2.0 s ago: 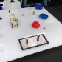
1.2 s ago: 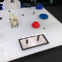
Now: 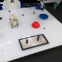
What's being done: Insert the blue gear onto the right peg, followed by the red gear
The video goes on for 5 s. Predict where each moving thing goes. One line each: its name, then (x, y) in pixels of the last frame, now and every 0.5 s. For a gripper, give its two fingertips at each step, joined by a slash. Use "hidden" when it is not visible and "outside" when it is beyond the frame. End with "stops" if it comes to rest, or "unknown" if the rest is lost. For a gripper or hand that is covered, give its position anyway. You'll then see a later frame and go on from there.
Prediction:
blue gear: (44, 16) (44, 16) (44, 16) (44, 16) (46, 15) (47, 12) (48, 11) (49, 12) (48, 16) (47, 22) (43, 29)
robot gripper with green pads: (44, 9)/(55, 9) (40, 16)/(51, 14) (40, 17)/(51, 15) (41, 17)/(50, 15) (42, 16)/(50, 14) (43, 13)/(51, 11) (43, 12)/(52, 11) (43, 14)/(54, 11) (42, 18)/(54, 15) (40, 24)/(53, 21) (37, 31)/(50, 28)

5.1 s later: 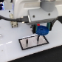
blue gear: (42, 30) (40, 34) (39, 35) (39, 35) (40, 34) (39, 36) (39, 39) (38, 40) stops
robot gripper with green pads: (36, 33)/(49, 30) (33, 36)/(46, 33) (33, 37)/(45, 35) (33, 37)/(45, 35) (34, 36)/(46, 33) (33, 38)/(45, 35) (33, 40)/(45, 38) (33, 41)/(47, 38) (33, 35)/(50, 31) (32, 28)/(49, 25) (31, 26)/(47, 23)

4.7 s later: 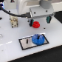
red gear: (36, 25) (36, 25) (36, 25) (36, 25) (38, 23) (40, 20) (41, 21) (42, 25) (44, 32) (42, 36) (42, 34)
robot gripper with green pads: (32, 26)/(48, 23) (31, 26)/(46, 23) (30, 27)/(44, 25) (32, 27)/(42, 25) (34, 25)/(43, 23) (36, 23)/(44, 21) (37, 24)/(46, 22) (38, 28)/(47, 26) (39, 35)/(49, 33) (38, 39)/(47, 37) (38, 37)/(47, 35)

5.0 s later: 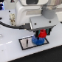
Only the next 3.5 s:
red gear: (42, 34) (42, 34) (41, 35) (41, 35) (40, 34) (40, 35) (40, 36) (39, 38)
robot gripper with green pads: (38, 37)/(47, 35) (38, 37)/(46, 35) (37, 38)/(46, 36) (37, 38)/(46, 35) (36, 37)/(45, 35) (36, 38)/(45, 36) (36, 38)/(45, 36) (35, 40)/(44, 38)

